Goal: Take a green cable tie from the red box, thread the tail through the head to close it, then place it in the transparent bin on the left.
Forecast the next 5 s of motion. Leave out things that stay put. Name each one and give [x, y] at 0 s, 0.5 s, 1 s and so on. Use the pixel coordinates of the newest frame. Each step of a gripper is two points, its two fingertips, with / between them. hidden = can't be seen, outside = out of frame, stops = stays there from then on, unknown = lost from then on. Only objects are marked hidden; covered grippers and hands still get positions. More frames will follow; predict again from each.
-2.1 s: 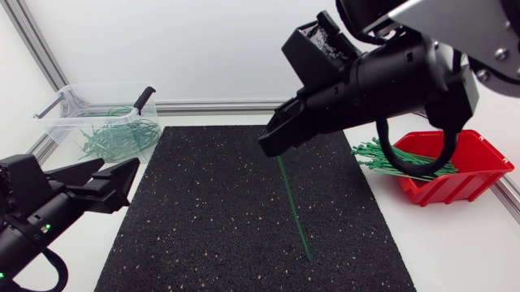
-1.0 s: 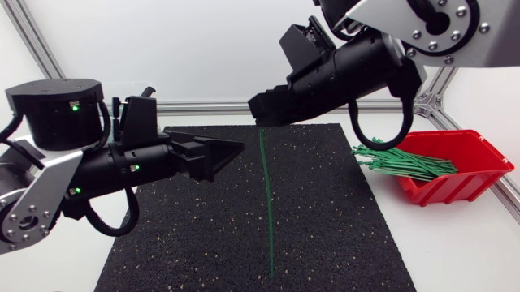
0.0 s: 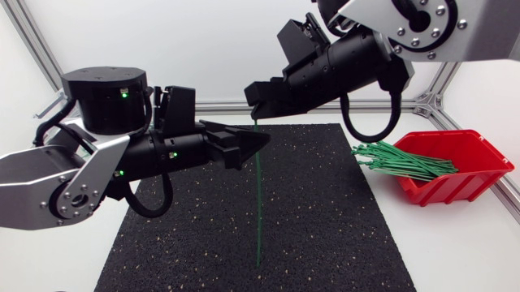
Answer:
green cable tie: [259, 187] [255, 187] [255, 189] [255, 190] [254, 190] [257, 190] [240, 191] [227, 193] [213, 195] stops
robot's left gripper: [251, 133]/[272, 139] [251, 130]/[263, 133] [253, 128]/[260, 129] [254, 128]/[258, 129] [256, 130]/[257, 131] [256, 131]/[256, 131] [241, 126]/[241, 126] [213, 122]/[213, 122] [212, 135]/[212, 135] stops
robot's right gripper: [250, 117]/[252, 117] [246, 117]/[248, 117] [246, 117]/[248, 117] [245, 120]/[247, 119] [246, 120]/[248, 119] [245, 119]/[247, 119] [241, 119]/[254, 116] [248, 135]/[261, 128] [236, 158]/[247, 144] [214, 164]/[222, 149] [202, 159]/[207, 149]

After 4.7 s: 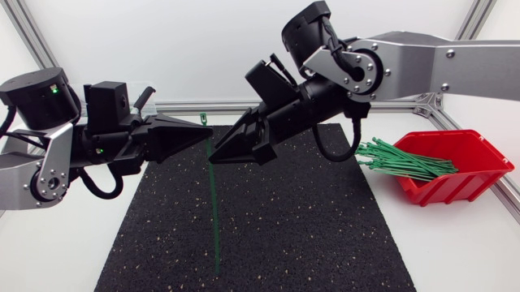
robot's left gripper: [214, 133]/[214, 133] [215, 135]/[215, 135] [215, 134]/[215, 134] [214, 132]/[214, 134] [212, 128]/[212, 131] [213, 129]/[213, 131] [213, 129]/[213, 131] [213, 129]/[213, 130] [213, 129]/[213, 130] [212, 128]/[213, 128] [211, 119]/[211, 119]
robot's right gripper: [206, 162]/[213, 149] [202, 153]/[206, 147] [202, 148]/[202, 148] [201, 148]/[201, 148] [205, 147]/[205, 147] [204, 143]/[204, 143] [203, 144]/[203, 144] [203, 144]/[203, 144] [202, 145]/[202, 145] [202, 148]/[202, 148] [204, 150]/[212, 142]

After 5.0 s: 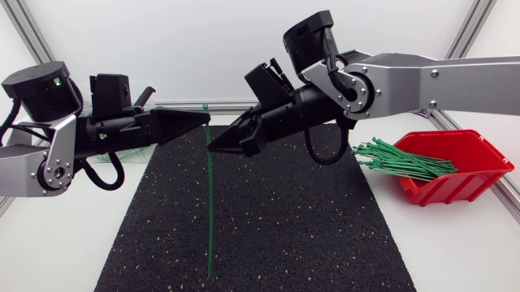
green cable tie: [210, 191] [205, 192] [202, 193] [204, 196] [206, 198] [205, 197] [203, 202] [202, 204] [201, 205] stops
robot's left gripper: [211, 119]/[211, 119] [211, 114]/[211, 114] [220, 131]/[220, 131] [229, 130]/[229, 130] [226, 139]/[226, 139] [229, 136]/[229, 136] [232, 144]/[232, 144] [233, 145]/[233, 145] [232, 147]/[232, 147] stops
robot's right gripper: [204, 150]/[212, 142] [231, 170]/[245, 143] [261, 183]/[273, 150] [258, 187]/[260, 151] [237, 201]/[222, 169] [219, 225]/[197, 201] [202, 235]/[184, 220] [185, 251]/[172, 242] [176, 248]/[164, 240] [176, 252]/[164, 245] [172, 252]/[164, 247]

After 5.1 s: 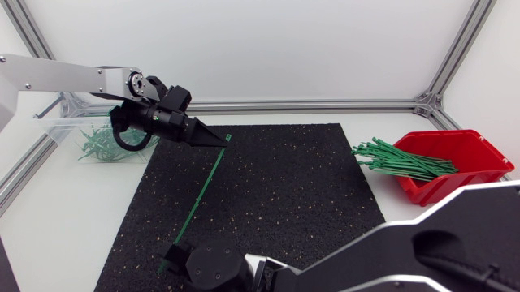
green cable tie: [197, 205] [196, 206] [196, 207] [204, 206] [212, 199] [221, 191] [230, 185] [235, 181] [235, 177] [235, 177] [236, 182]
robot's left gripper: [229, 146]/[229, 146] [229, 147]/[229, 147] [229, 146]/[229, 146] [226, 146]/[226, 146] [231, 145]/[231, 145] [235, 147]/[235, 147] [235, 148]/[235, 148] [237, 148]/[237, 148] [239, 149]/[239, 149] [236, 152]/[236, 152] [235, 157]/[235, 157]
robot's right gripper: [172, 251]/[165, 247] [170, 251]/[166, 249] [164, 247]/[163, 247] [161, 221]/[161, 221] [185, 213]/[185, 213] [196, 212]/[196, 212] [214, 201]/[214, 201] [214, 225]/[214, 225] [225, 181]/[225, 181] stops

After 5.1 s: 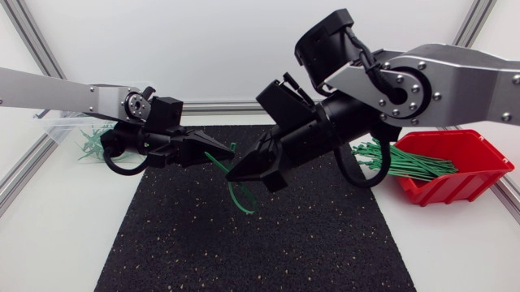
green cable tie: [236, 182] [240, 186] [239, 186] [240, 186] [243, 186] [246, 185] [245, 177] [247, 179] [244, 172] [250, 152] [254, 139]
robot's left gripper: [234, 158]/[234, 158] [233, 165]/[233, 165] [231, 175]/[231, 175] [241, 177]/[241, 177] [243, 183]/[243, 183] [245, 180]/[245, 180] [246, 176]/[246, 176] [247, 168]/[247, 168] [247, 158]/[247, 158] [255, 137]/[255, 137] [257, 120]/[257, 120]
robot's right gripper: [224, 180]/[224, 180] [225, 185]/[225, 185] [225, 181]/[225, 181] [229, 190]/[229, 190] [232, 186]/[232, 186] [231, 182]/[231, 182] [226, 164]/[226, 164] [231, 179]/[231, 179] [227, 176]/[227, 176] [235, 136]/[235, 136] [236, 129]/[236, 129]

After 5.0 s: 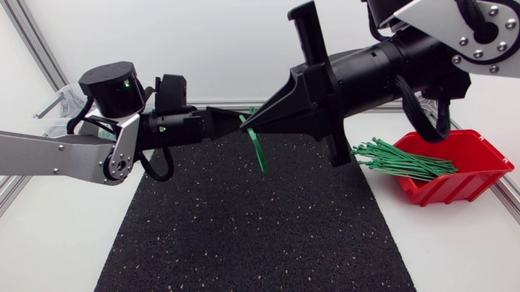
green cable tie: [254, 139] [251, 130] [251, 127] [252, 121] [253, 115] [249, 108] [254, 100] [252, 103] stops
robot's left gripper: [257, 120]/[257, 120] [255, 110]/[255, 110] [248, 108]/[248, 108] [247, 94]/[247, 94] [252, 94]/[252, 94] [249, 81]/[249, 81] [250, 79]/[250, 79] [251, 79]/[251, 79] [251, 80]/[251, 80] [251, 80]/[251, 80] [256, 83]/[256, 83]
robot's right gripper: [236, 129]/[236, 129] [229, 116]/[229, 116] [239, 103]/[239, 103] [240, 83]/[240, 83] [232, 84]/[232, 84] [232, 81]/[232, 81] [237, 59]/[237, 59] [231, 70]/[231, 70] [231, 72]/[231, 72] [237, 73]/[237, 73] [236, 70]/[236, 70]

